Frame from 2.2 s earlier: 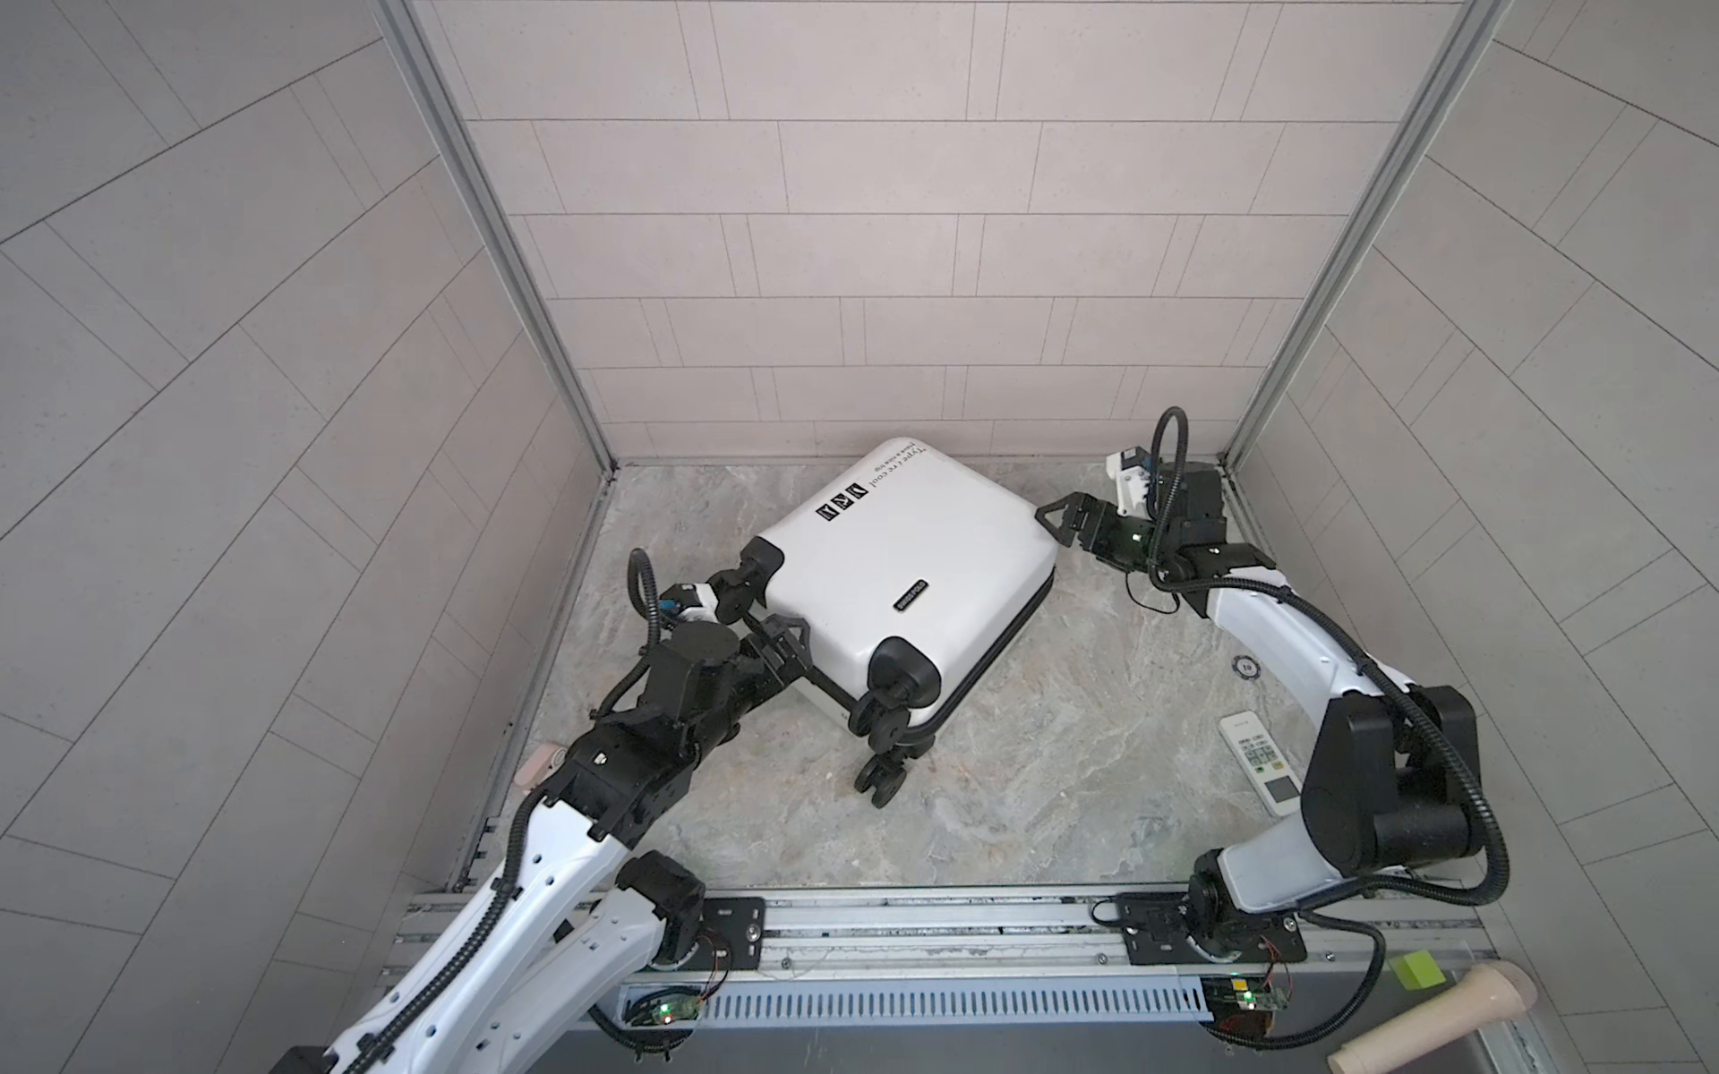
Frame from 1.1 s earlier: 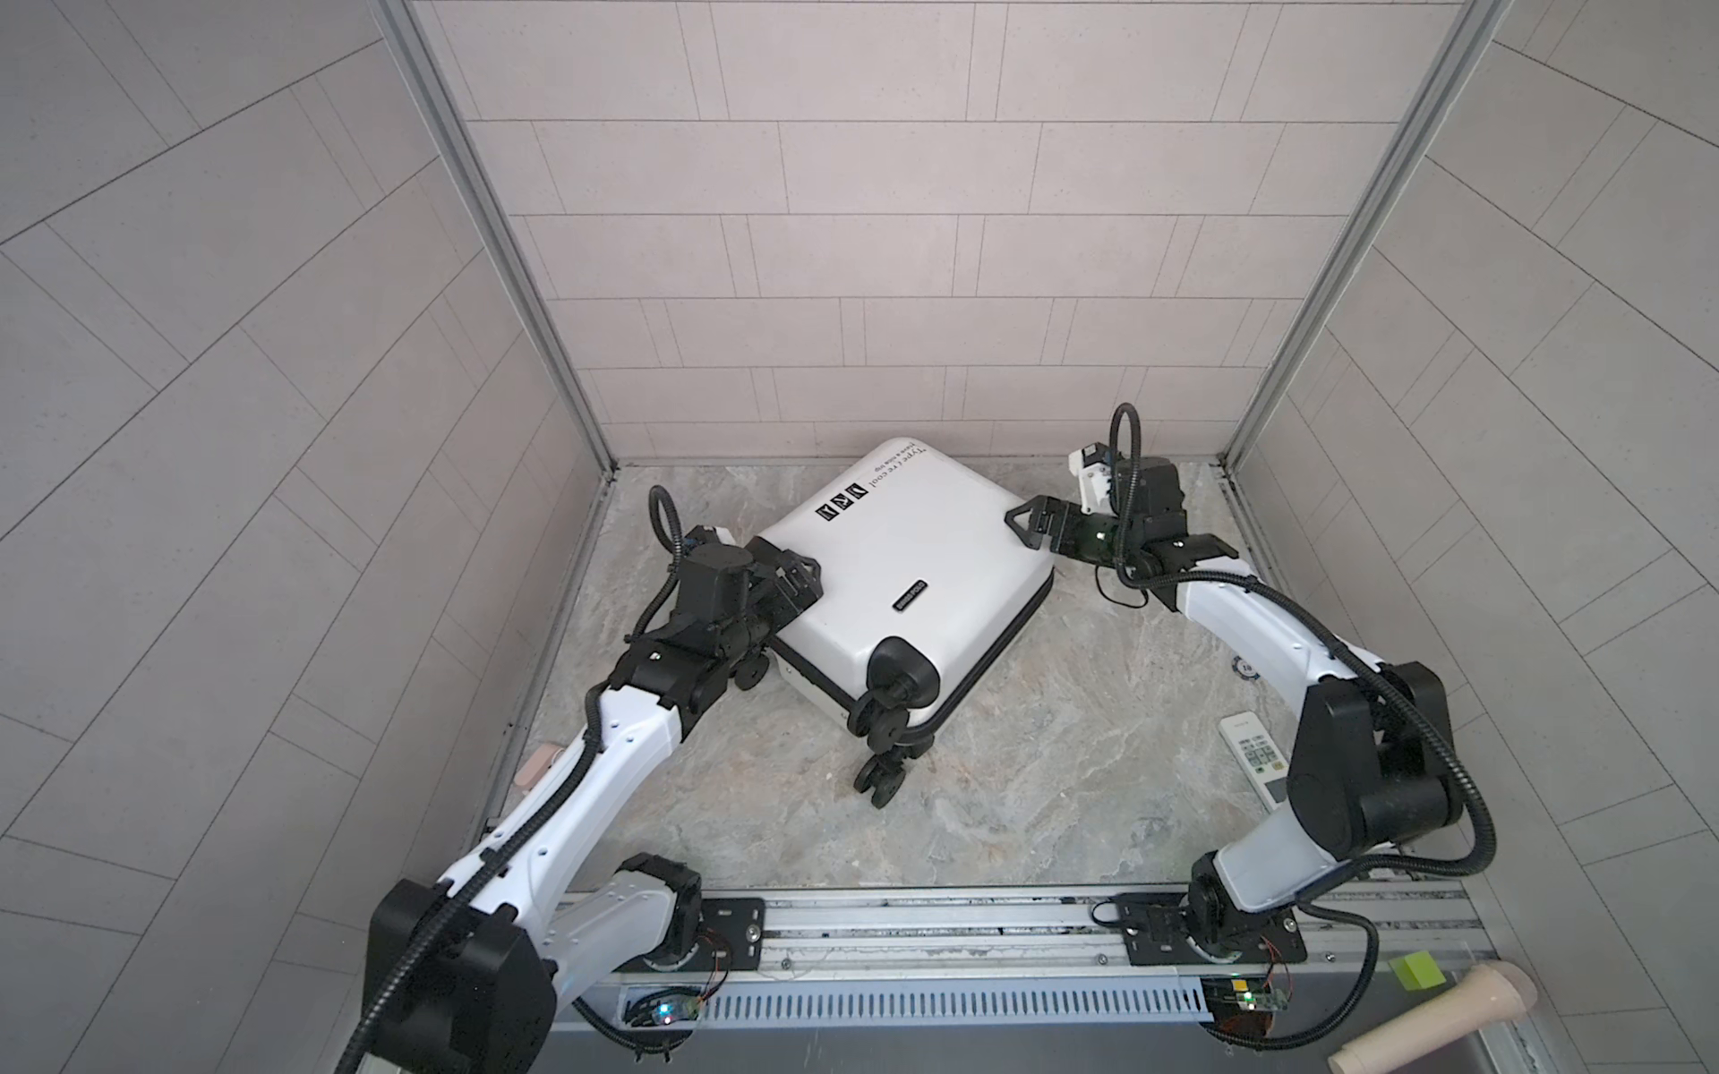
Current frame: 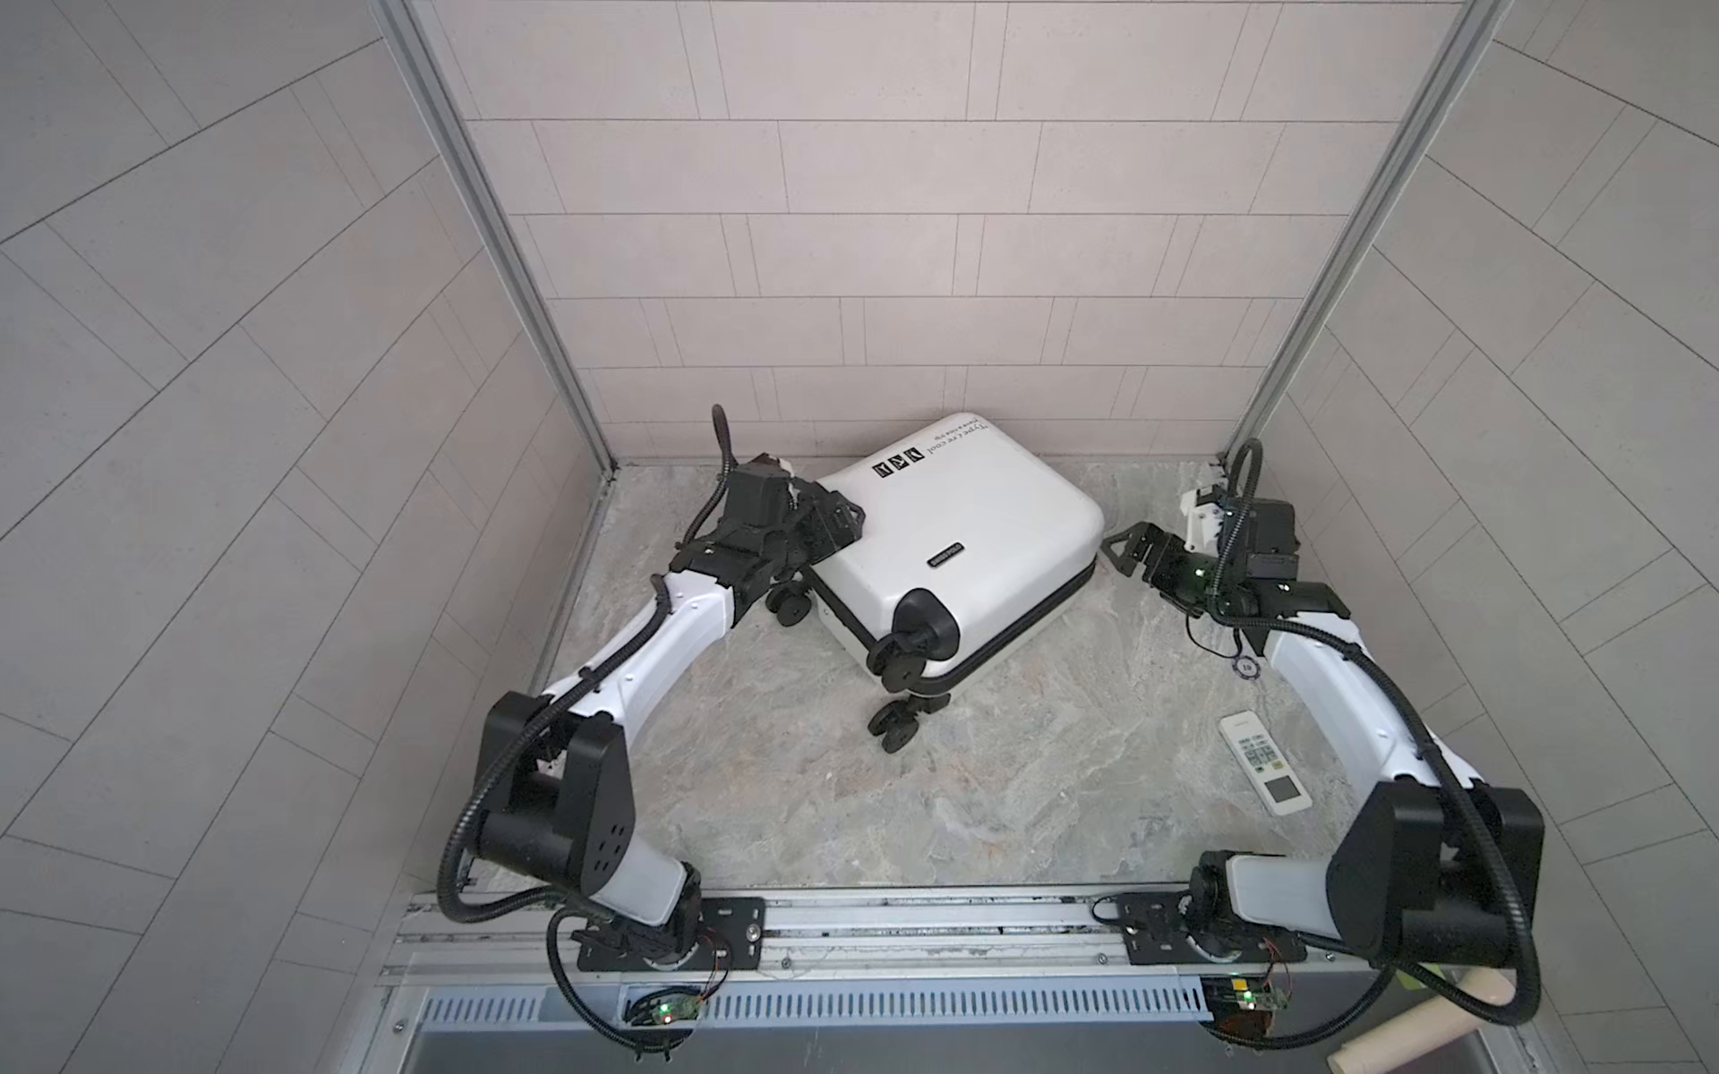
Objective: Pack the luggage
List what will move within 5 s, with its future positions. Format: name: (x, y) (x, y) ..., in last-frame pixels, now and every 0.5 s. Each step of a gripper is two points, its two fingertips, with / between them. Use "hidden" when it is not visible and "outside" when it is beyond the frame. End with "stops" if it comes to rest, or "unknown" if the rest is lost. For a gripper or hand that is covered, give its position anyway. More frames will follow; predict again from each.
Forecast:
white wheeled suitcase: (943, 550) (970, 532) (991, 518) (985, 520) (921, 538) (818, 566) (794, 572) (792, 572) (792, 572) (796, 570) (829, 567)
left gripper: (846, 499)/(859, 526) (868, 454)/(881, 481) (889, 427)/(900, 451) (874, 423)/(884, 447) (831, 481)/(846, 506) (770, 579)/(792, 606) (752, 614)/(776, 646) (751, 619)/(774, 655) (752, 618)/(774, 655) (754, 608)/(776, 646) (769, 577)/(789, 612)
right gripper: (1101, 545)/(1125, 572) (1125, 483)/(1158, 526) (1123, 473)/(1149, 518) (1107, 471)/(1138, 524) (1059, 499)/(1091, 548) (989, 549)/(1021, 584) (971, 534)/(1002, 560) (953, 529)/(975, 556) (936, 536)/(951, 567) (940, 545)/(950, 577) (971, 581)/(972, 609)

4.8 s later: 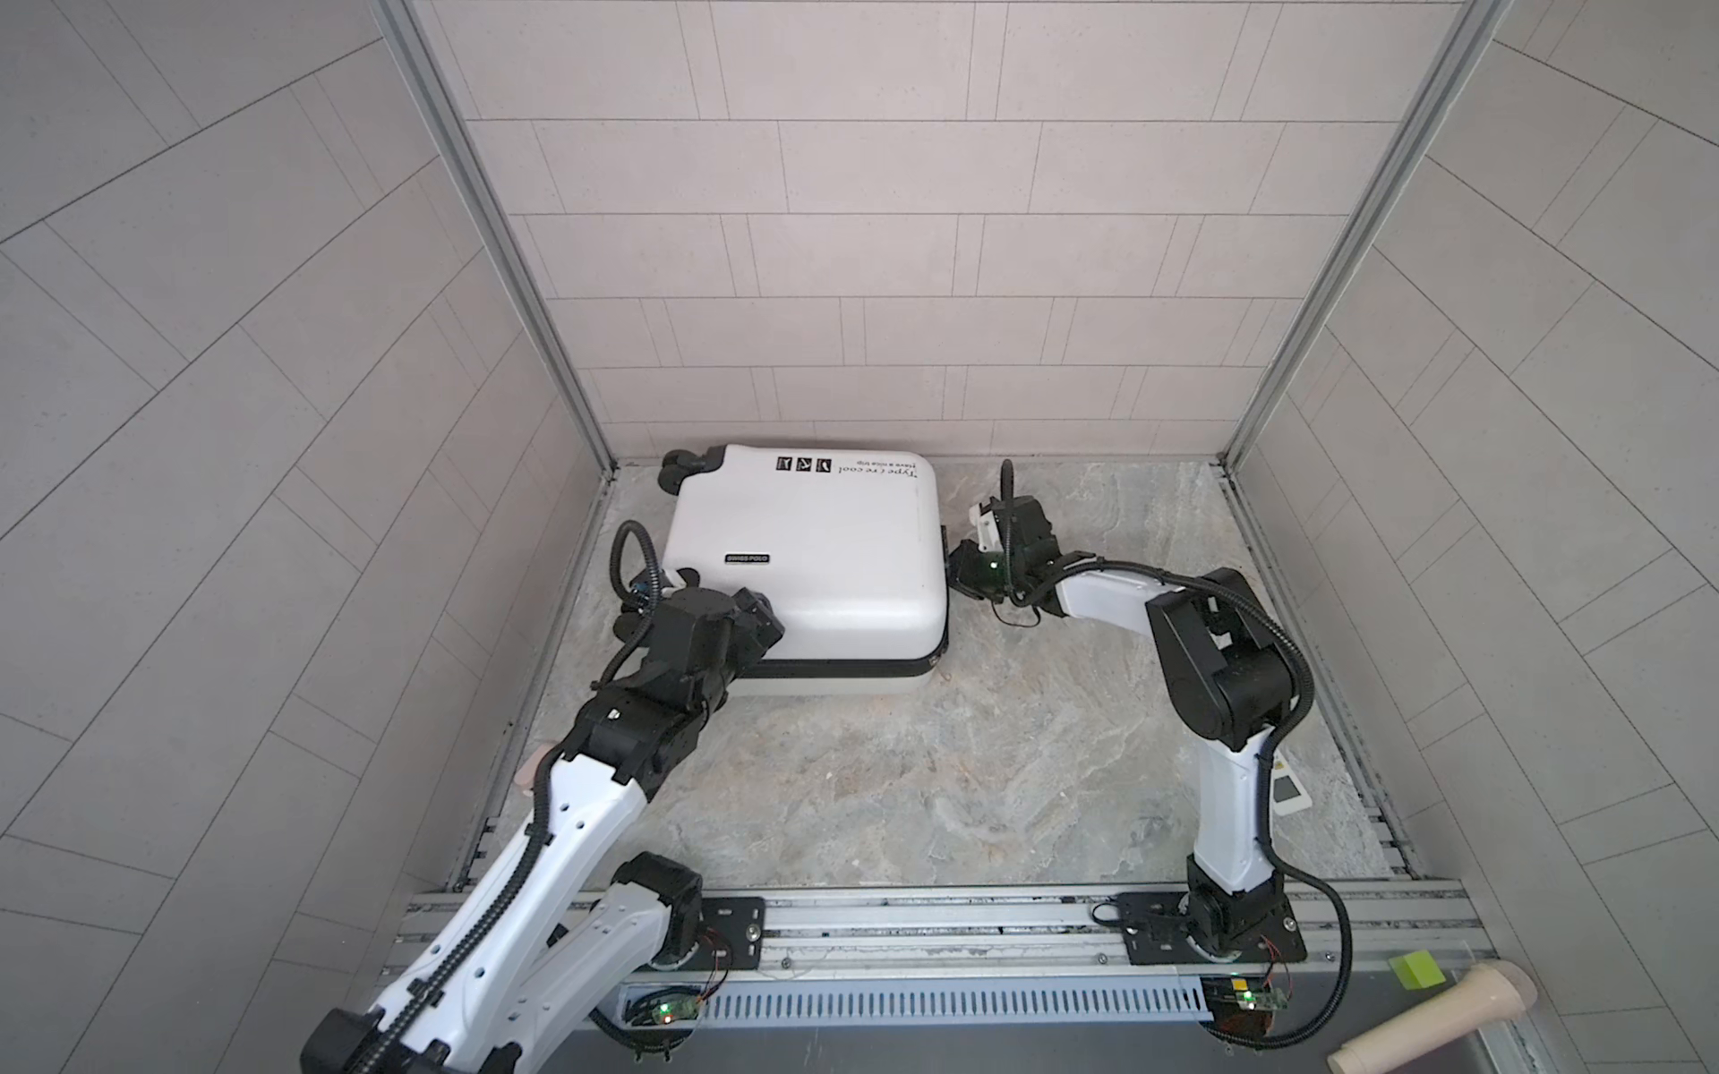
white wheeled suitcase: (800, 567) (862, 567) (892, 572) (894, 567) (900, 556) (910, 550) (933, 558) stops
left gripper: (757, 596)/(779, 634) (782, 556)/(800, 588) (792, 529)/(808, 558) (792, 516)/(808, 545) (800, 496)/(814, 524) (810, 475)/(824, 502) (851, 462)/(861, 489) (867, 485)/(871, 519) (841, 526)/(844, 569) (805, 569)/(808, 620) (836, 615)/(824, 668)
right gripper: (948, 553)/(954, 583) (997, 612)/(994, 639) (1002, 655)/(999, 690) (1050, 572)/(1066, 612) (1000, 513)/(1026, 543) (980, 516)/(1010, 544) (1001, 549)/(1030, 580) (1025, 572)/(1052, 604) (1028, 616)/(1058, 650) (1024, 668)/(1058, 705) (1021, 669)/(1054, 705)

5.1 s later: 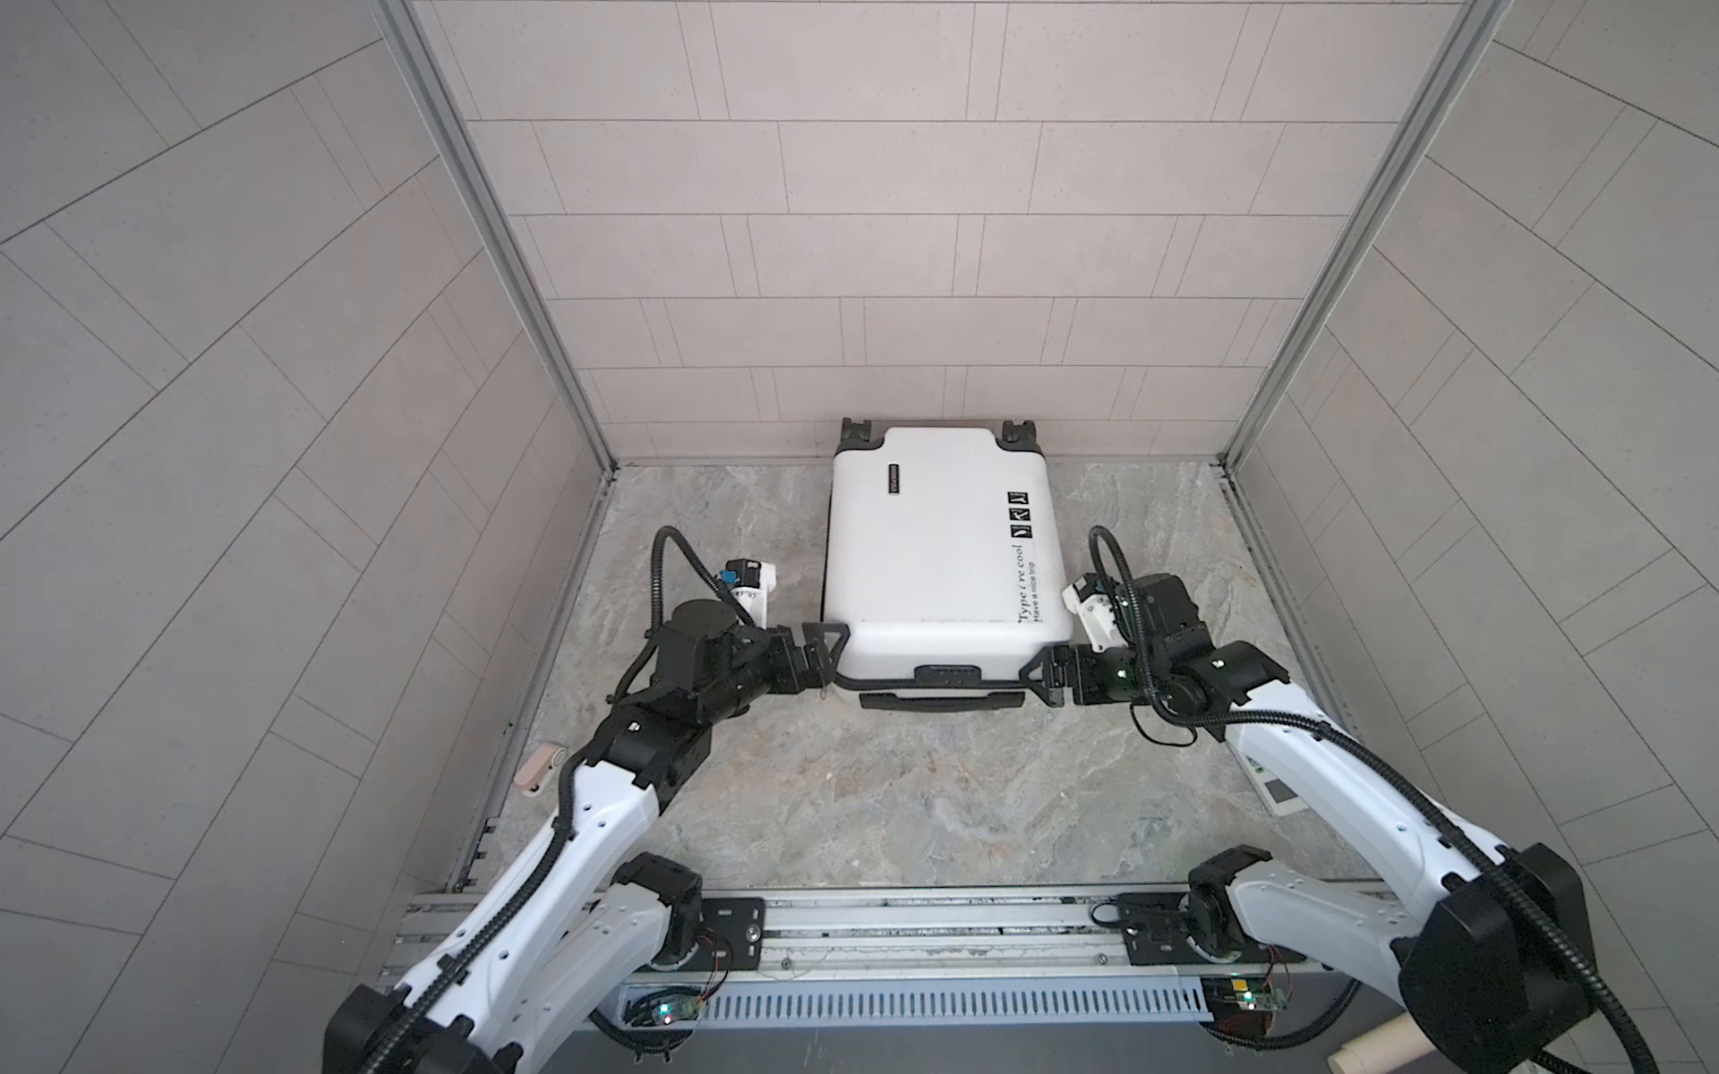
white wheeled suitcase: (945, 561) (951, 552) (963, 535) stops
left gripper: (846, 626)/(830, 679) (877, 597)/(857, 649) (907, 572)/(885, 622) (904, 630)/(886, 678) (893, 672)/(879, 714) (892, 669)/(881, 701) (899, 657)/(888, 683) (898, 655)/(889, 677) (890, 653)/(887, 671) stops
right gripper: (1021, 669)/(1053, 703) (1025, 651)/(1055, 686) (1034, 632)/(1062, 665) (1048, 625)/(1073, 657) (1055, 626)/(1078, 658) (1058, 626)/(1080, 658) (1058, 626)/(1080, 658) (1058, 626)/(1080, 658) (1079, 604)/(1101, 637) (1104, 577)/(1128, 612) (1107, 569)/(1131, 607)

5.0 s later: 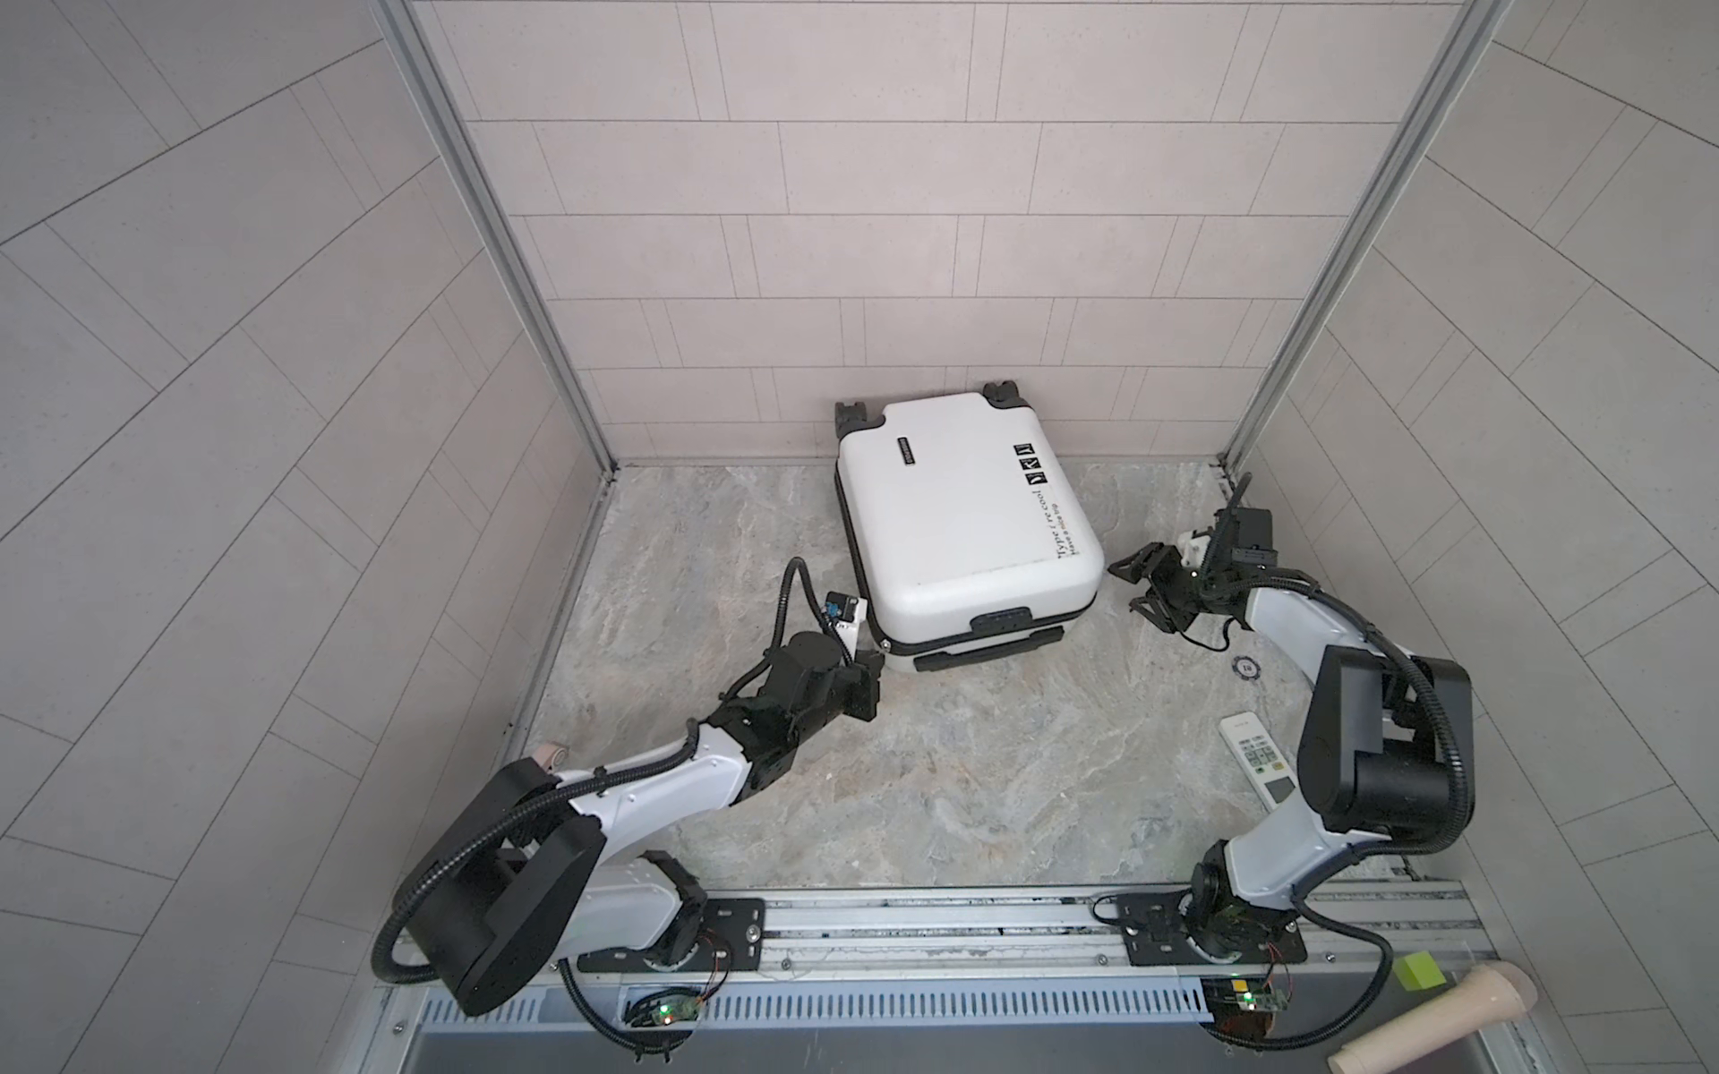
left gripper: (878, 650)/(884, 661) (875, 656)/(883, 665) (872, 662)/(882, 669) (871, 666)/(881, 672) (872, 668)/(883, 673) (873, 669)/(884, 674) (870, 663)/(881, 669) (855, 678)/(874, 682) (849, 685)/(872, 688) (865, 671)/(885, 676) (881, 658)/(898, 665)
right gripper: (1107, 569)/(1131, 607) (1106, 571)/(1129, 603) (1105, 573)/(1127, 599) (1069, 593)/(1091, 619) (983, 638)/(1006, 675) (913, 671)/(935, 714) (908, 655)/(919, 698) (938, 653)/(951, 696) (980, 656)/(991, 700) (1017, 661)/(1025, 706) (1023, 661)/(1031, 706)

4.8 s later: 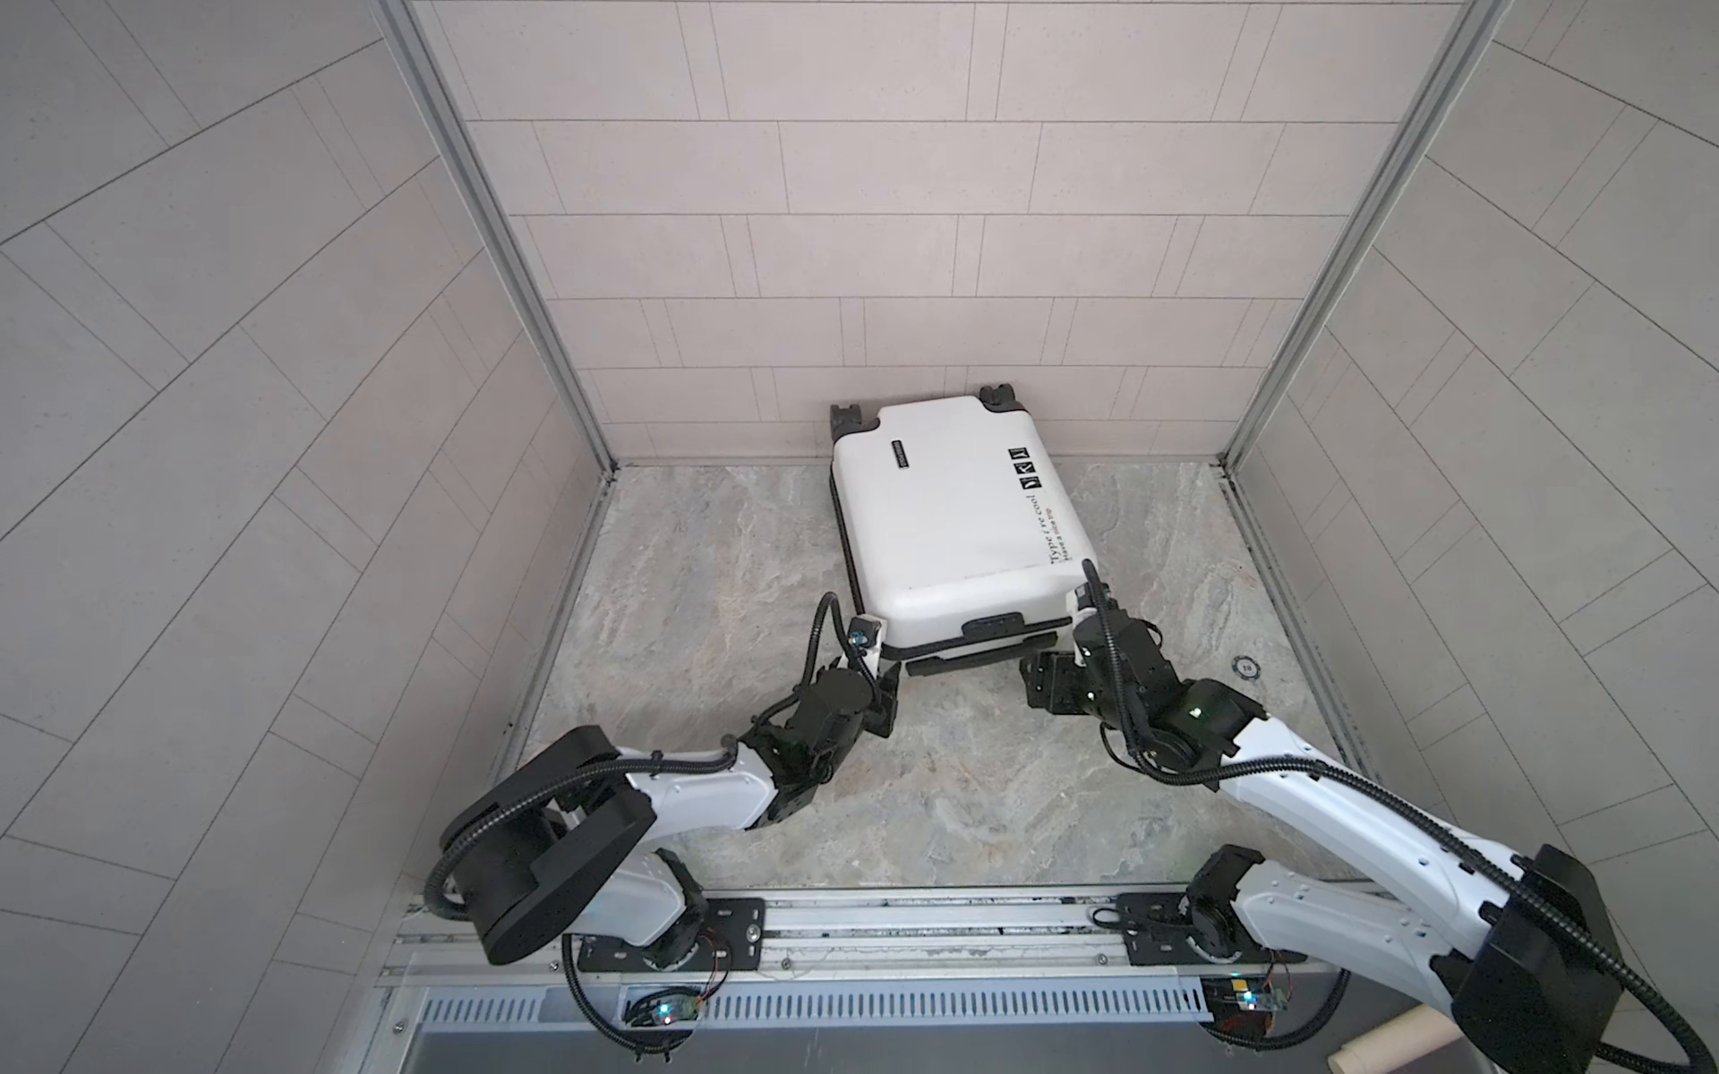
right gripper: (1021, 661)/(1029, 706) (1026, 661)/(1034, 706) (1014, 662)/(1023, 703) (1007, 658)/(1021, 685) (1021, 647)/(1032, 675) (1034, 635)/(1043, 665) (1044, 645)/(1052, 678) (1027, 650)/(1038, 680) (1006, 637)/(1018, 663) (1000, 630)/(1010, 651) (998, 629)/(1005, 645)

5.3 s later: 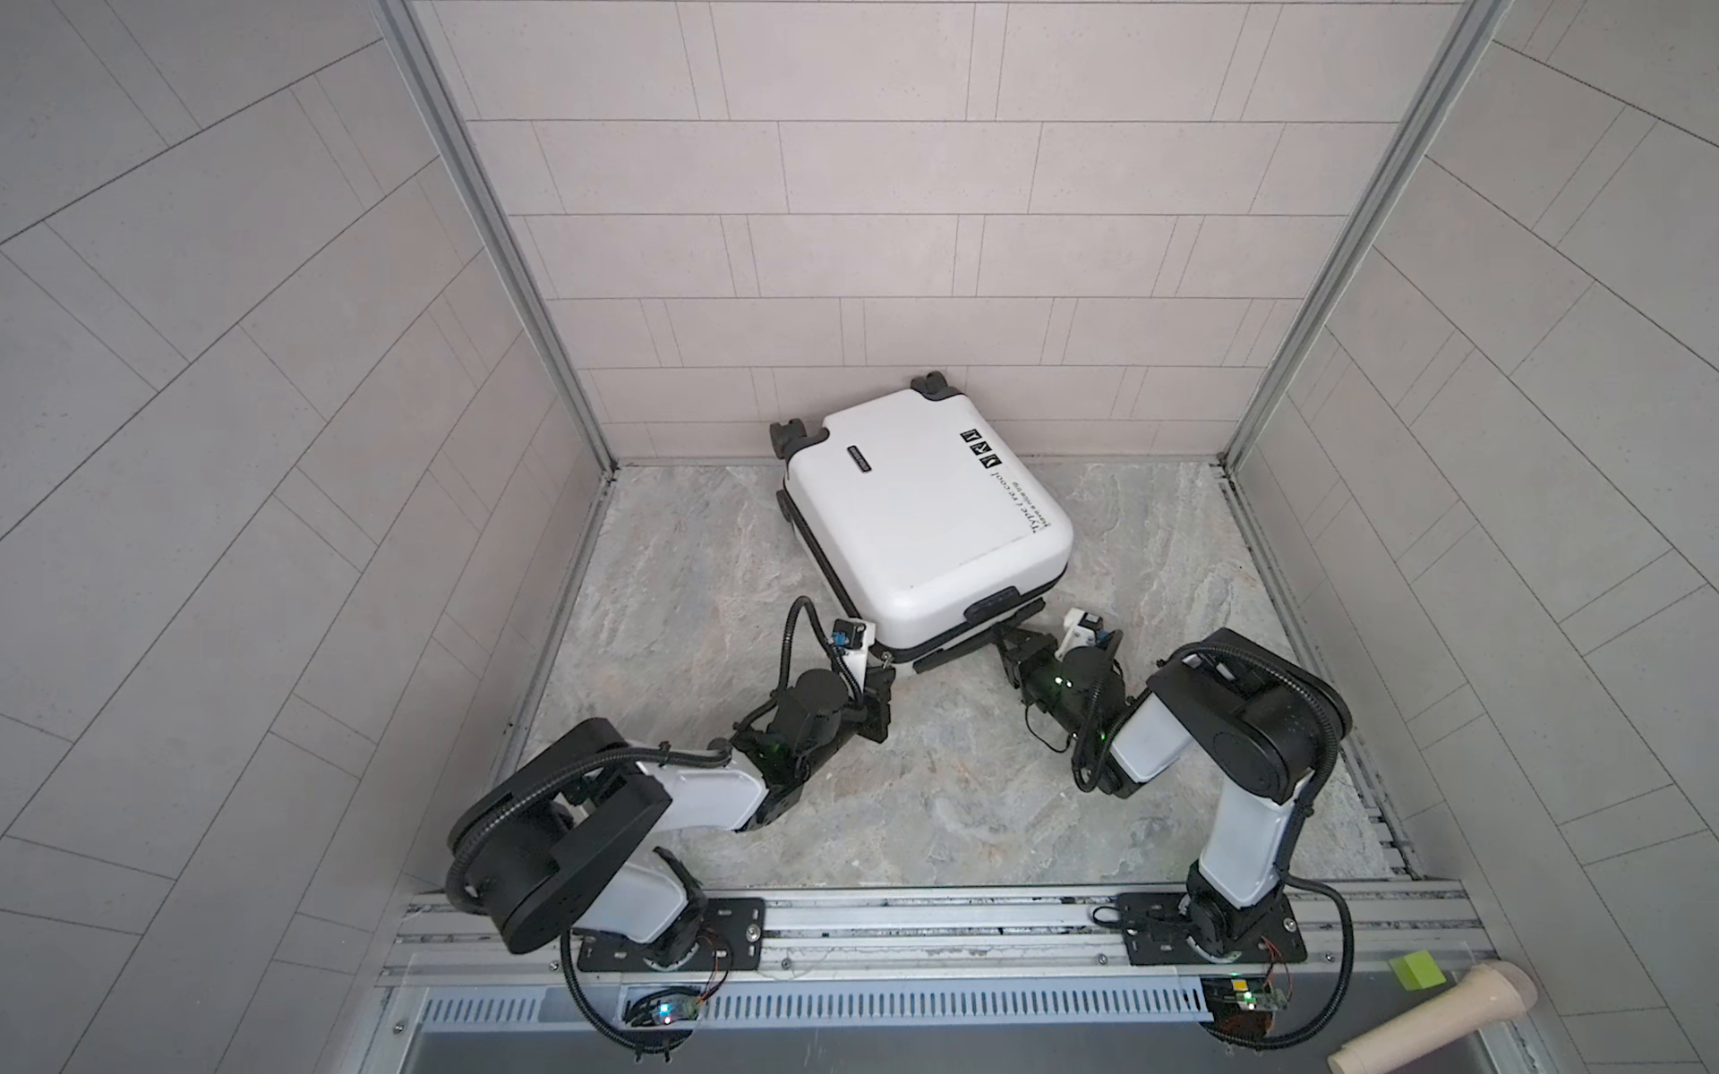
white wheeled suitcase: (924, 524) (907, 524) (901, 526) (900, 526) (900, 526) (868, 537) (849, 543) (910, 540) (975, 535) stops
left gripper: (881, 658)/(892, 666) (888, 662)/(899, 667) (896, 667)/(906, 673) (908, 666)/(919, 672) (915, 664)/(926, 669) (843, 678)/(854, 684) (832, 687)/(842, 693) (867, 674)/(878, 679) (885, 663)/(905, 671) (851, 674)/(886, 682) (846, 663)/(878, 669)
right gripper: (997, 628)/(1002, 642) (988, 626)/(996, 636) (984, 628)/(992, 636) (981, 626)/(989, 634) (983, 628)/(991, 636) (929, 656)/(937, 662) (923, 661)/(931, 667) (959, 667)/(967, 673) (987, 674)/(995, 679) (980, 674)/(988, 679) (972, 674)/(980, 679)

